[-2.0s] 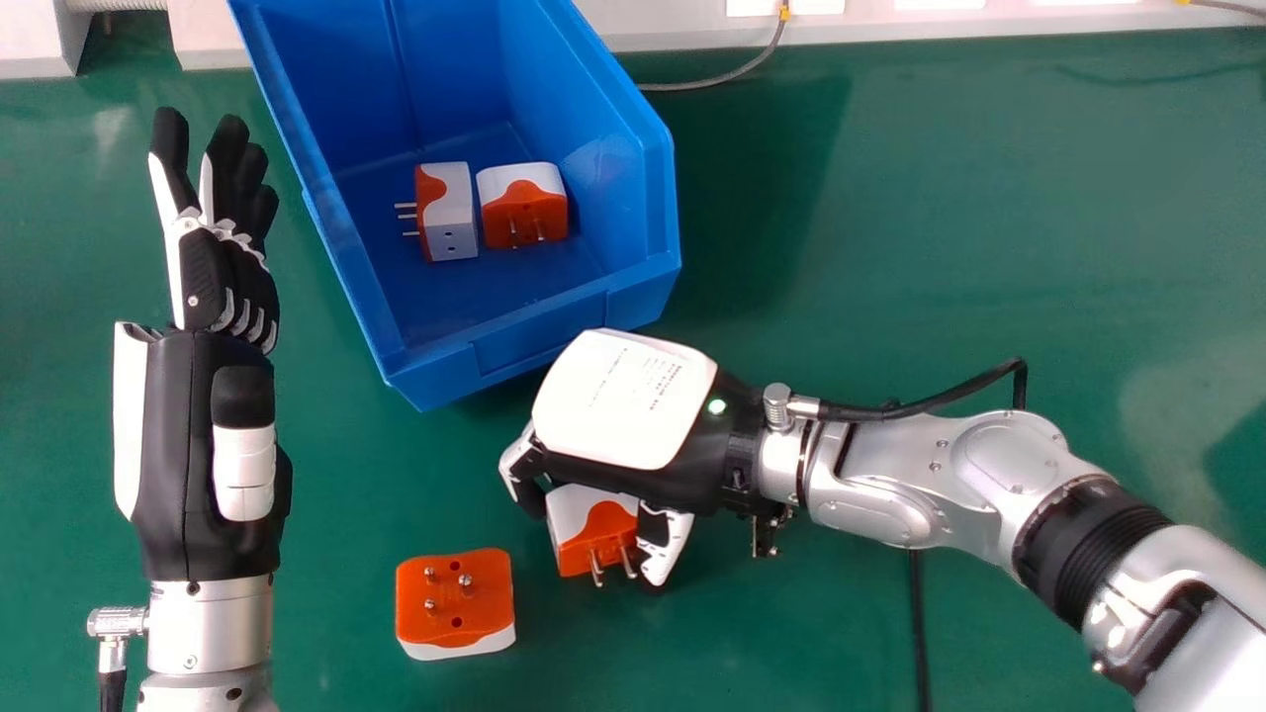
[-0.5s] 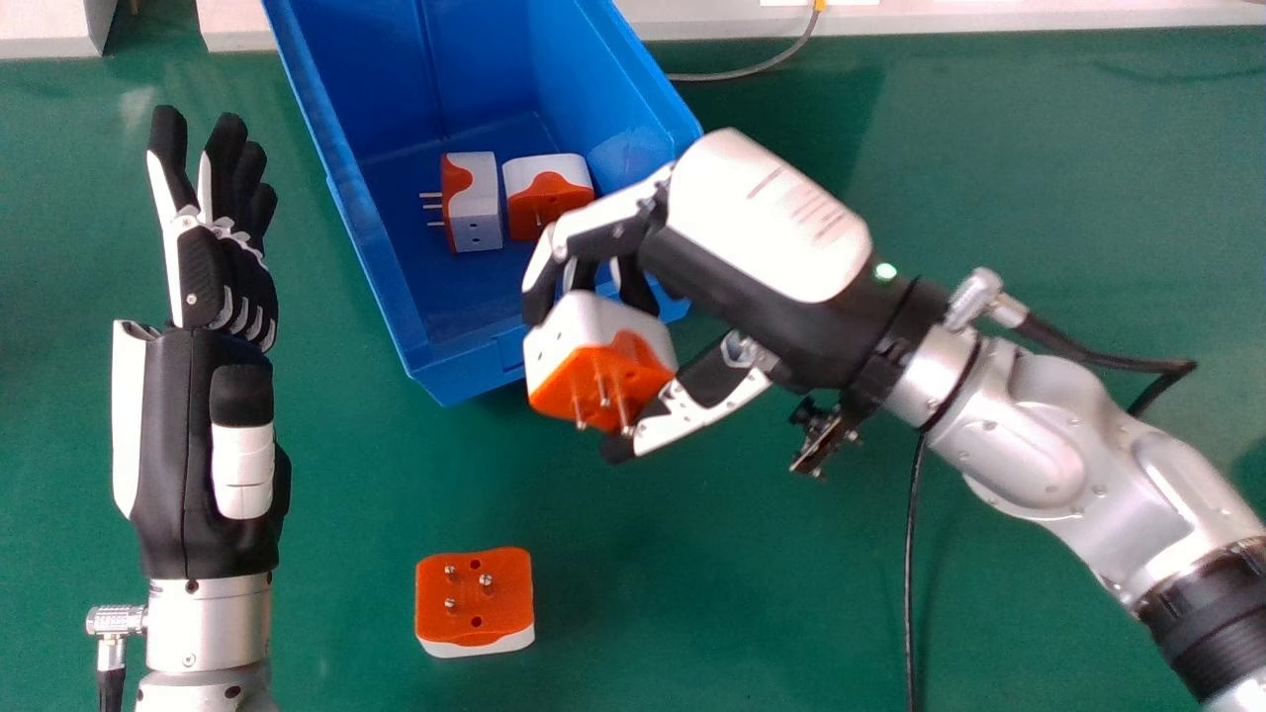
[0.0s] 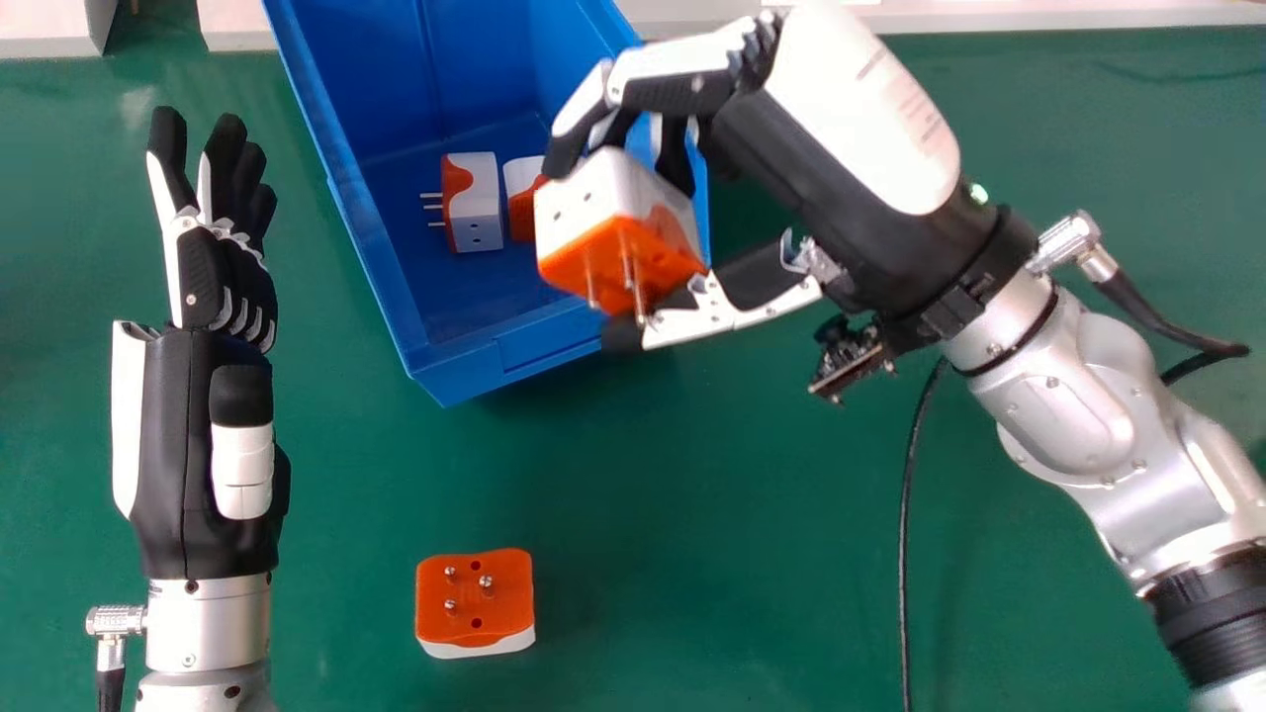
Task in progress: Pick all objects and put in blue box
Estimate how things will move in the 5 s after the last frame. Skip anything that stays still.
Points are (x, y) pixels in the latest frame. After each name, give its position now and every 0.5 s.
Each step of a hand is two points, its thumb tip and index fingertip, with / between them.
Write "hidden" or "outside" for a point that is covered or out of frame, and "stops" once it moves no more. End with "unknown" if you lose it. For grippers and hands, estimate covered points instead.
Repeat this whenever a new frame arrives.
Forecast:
orange and white plug adapter: (617, 233) (546, 49) (475, 0) hidden (447, 26) (444, 48) (440, 84) (435, 121) (469, 266) stops
left robot hand: (241, 376)/(168, 113) (245, 366)/(174, 107) (249, 360)/(178, 99) (247, 354)/(175, 95) (251, 350)/(178, 92) (255, 349)/(181, 92) (258, 352)/(182, 95) (261, 354)/(184, 97) (258, 353)/(181, 94) (250, 355)/(170, 92) (239, 358)/(153, 95)
right robot hand: (611, 336)/(552, 170) (522, 160)/(475, 0) (451, 55)/(421, 0) (466, 34)/(421, 0) (469, 78)/(413, 0) (466, 132)/(408, 17) (466, 171)/(406, 46) (465, 210)/(403, 75) (472, 206)/(382, 34) (481, 187)/(398, 0) (593, 252)/(546, 25)

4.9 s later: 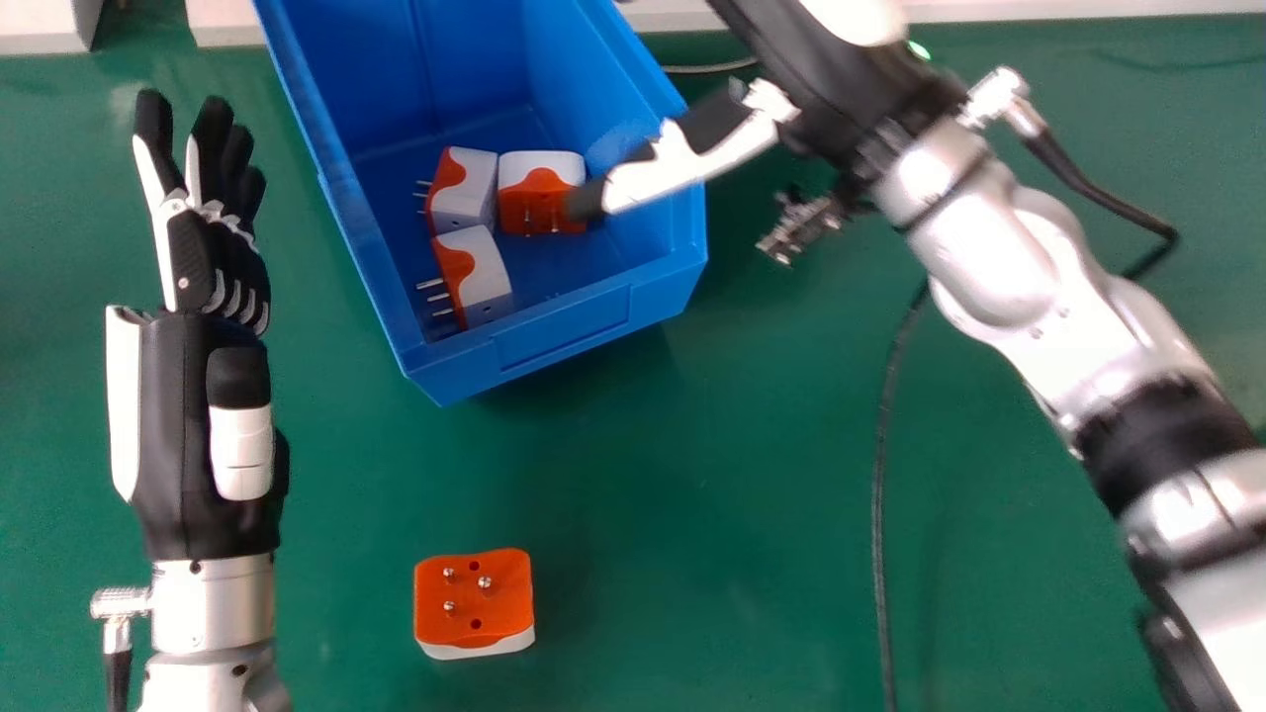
right robot hand: (568, 206)/(518, 0) (696, 439)/(659, 125) (637, 609)/(571, 321) (617, 666)/(510, 403) (606, 695)/(454, 456) (596, 710)/(411, 506) (586, 710)/(386, 550) (577, 710)/(360, 594) (580, 710)/(352, 595) (580, 698)/(347, 572) (576, 696)/(320, 588)

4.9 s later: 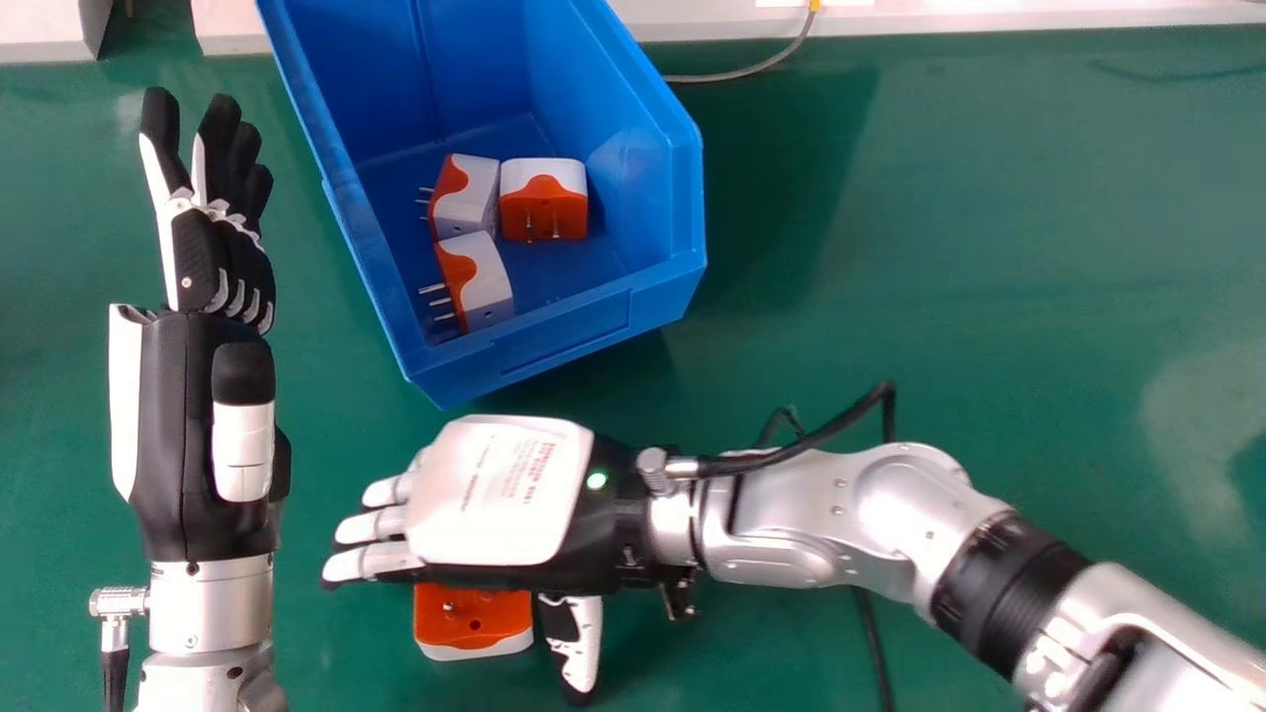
orange and white plug adapter: (473, 603) (465, 599) (455, 599) (465, 595) (468, 601) (503, 600) (553, 584) (557, 530) (562, 475) (552, 382) (532, 263)
right robot hand: (578, 698)/(324, 583) (568, 688)/(301, 605) (560, 688)/(305, 637) (566, 682)/(348, 643) (564, 688)/(381, 647) (564, 680)/(430, 639) (565, 668)/(449, 620) (562, 614)/(450, 553) (559, 561)/(451, 487) (539, 468)/(439, 377) (506, 347)/(418, 238)

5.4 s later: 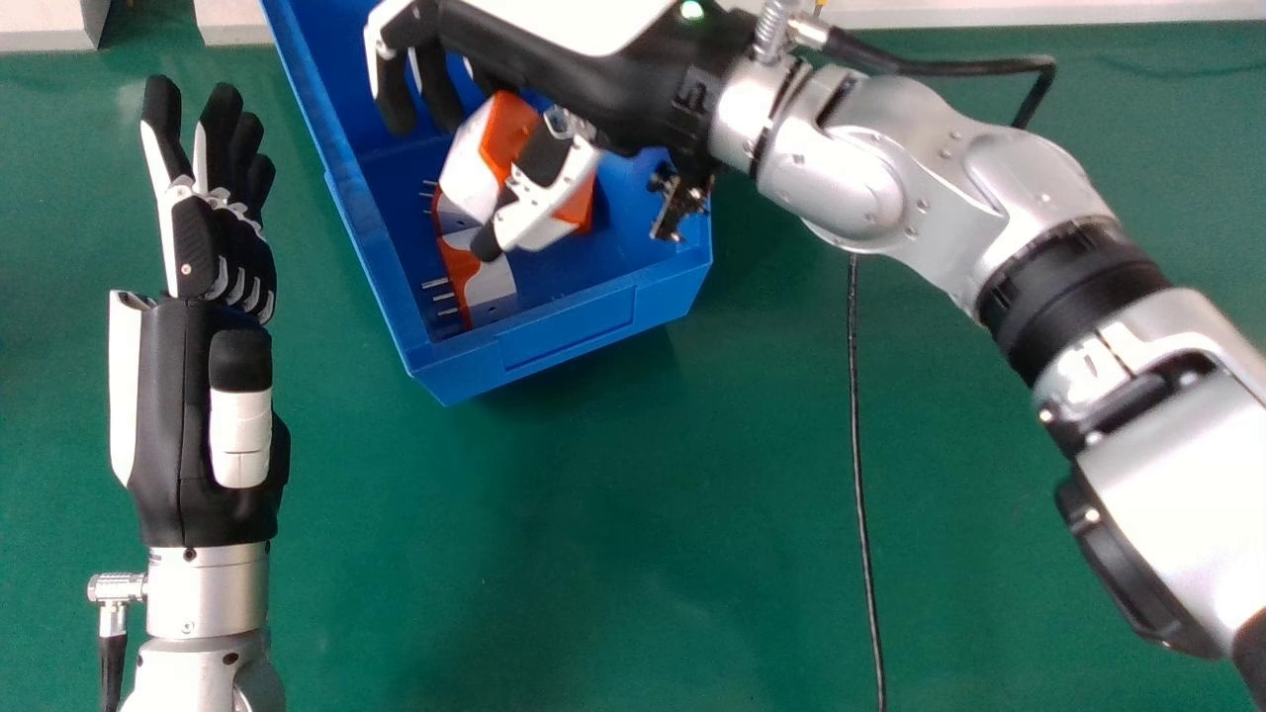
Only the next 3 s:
orange and white plug adapter: (516, 168) (496, 169) (475, 170) (441, 186) (411, 202) stops
orange and white plug adapter: (469, 190) (468, 190) (467, 190) (463, 173) (459, 156) stops
right robot hand: (481, 251)/(402, 127) (468, 191)/(398, 70) (455, 131)/(394, 13) (468, 145)/(411, 32) (481, 174)/(404, 36) (564, 189)/(511, 2) (927, 235)/(829, 0)

